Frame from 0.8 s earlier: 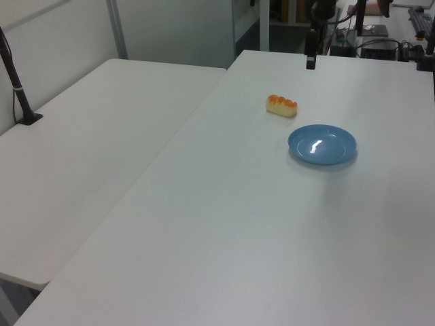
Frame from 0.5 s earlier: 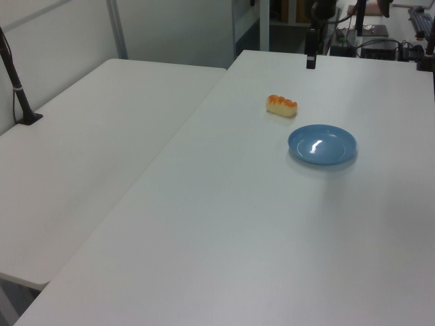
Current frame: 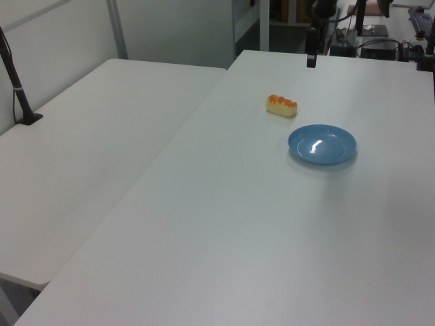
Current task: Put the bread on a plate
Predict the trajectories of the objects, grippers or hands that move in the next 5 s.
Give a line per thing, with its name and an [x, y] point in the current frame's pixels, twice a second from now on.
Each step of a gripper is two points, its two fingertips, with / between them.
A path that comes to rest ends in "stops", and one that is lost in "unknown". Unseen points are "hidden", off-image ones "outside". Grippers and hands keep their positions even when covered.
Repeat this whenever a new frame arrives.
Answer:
bread roll with orange top: [281, 106] [281, 106] [281, 106] [281, 106] [281, 106] [282, 106] [281, 103] [278, 92] [292, 101] [308, 128] [315, 144]
gripper: [319, 53]/[311, 67] [313, 56]/[305, 70] [295, 66]/[284, 79] [291, 77]/[278, 89] [291, 85]/[278, 97] [292, 95]/[278, 107] [289, 103]/[281, 110] [282, 87]/[276, 93] [297, 98]/[291, 105] [314, 121]/[310, 129] [319, 122]/[313, 138]

